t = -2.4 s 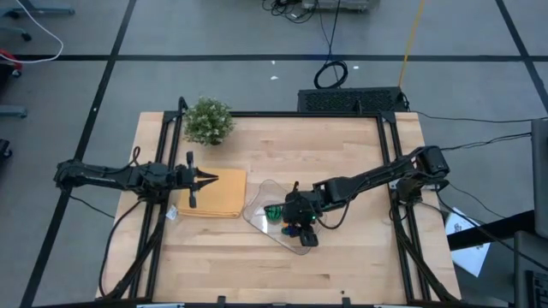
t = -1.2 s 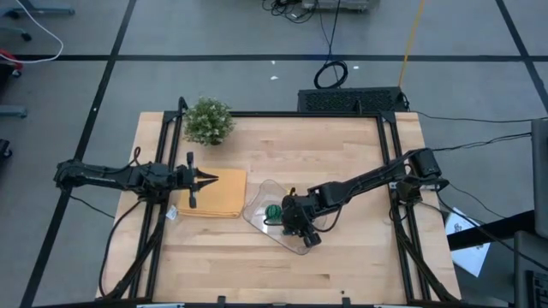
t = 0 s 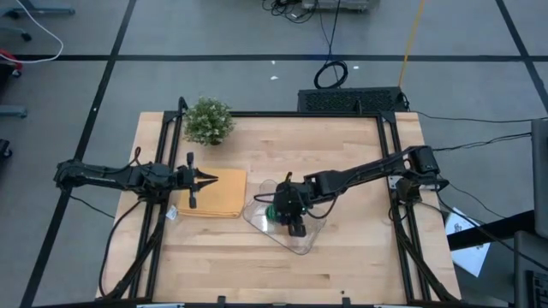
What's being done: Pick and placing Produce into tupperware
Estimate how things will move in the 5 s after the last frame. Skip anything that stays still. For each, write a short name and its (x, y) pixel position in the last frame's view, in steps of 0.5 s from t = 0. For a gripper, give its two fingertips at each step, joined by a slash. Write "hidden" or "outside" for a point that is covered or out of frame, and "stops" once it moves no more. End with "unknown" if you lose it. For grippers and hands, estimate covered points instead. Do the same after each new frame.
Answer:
robot's right gripper: (281, 224)/(280, 216) (279, 232)/(279, 226) (289, 232)/(289, 225) (291, 234)/(290, 228) (291, 238)/(291, 231) (296, 240)/(294, 233) (298, 241)/(296, 234) (299, 241)/(295, 234) (293, 242)/(291, 235) (297, 242)/(294, 235) (299, 241)/(295, 235)

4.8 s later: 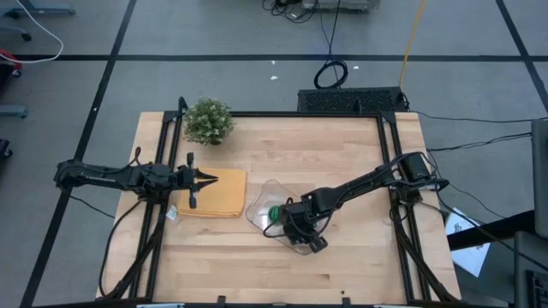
robot's right gripper: (299, 241)/(295, 235) (297, 240)/(294, 234) (290, 241)/(288, 234) (282, 233)/(281, 226) (273, 230)/(276, 224) (274, 232)/(278, 227) (282, 237)/(286, 232) (286, 242)/(289, 236) (287, 244)/(290, 238) stops

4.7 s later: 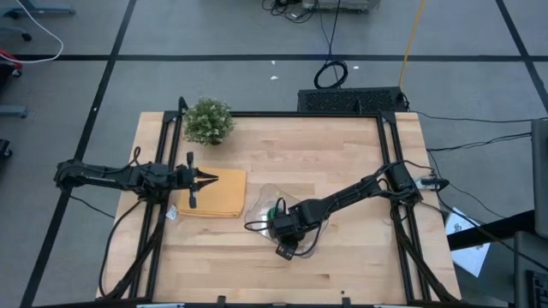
robot's left gripper: (218, 178)/(218, 180) (218, 178)/(218, 180) (218, 178)/(218, 180) (218, 178)/(218, 180) (218, 177)/(218, 179) (218, 174)/(218, 176) (217, 171)/(217, 173) (215, 169)/(216, 171) (215, 171)/(215, 173) (213, 163)/(213, 165) (212, 161)/(213, 163)
robot's right gripper: (286, 244)/(289, 239) (284, 247)/(289, 238) (282, 244)/(286, 235) (283, 234)/(287, 224) (267, 232)/(267, 232) (260, 224)/(260, 224) (285, 190)/(285, 190) (313, 181)/(313, 181) (321, 180)/(321, 180) (338, 174)/(338, 174) (344, 178)/(344, 178)

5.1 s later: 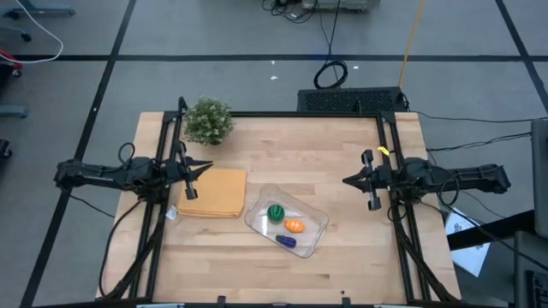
robot's left gripper: (213, 161)/(213, 164) (215, 166)/(215, 168) (216, 167)/(216, 169) (216, 167)/(216, 169) (217, 173)/(217, 175) stops

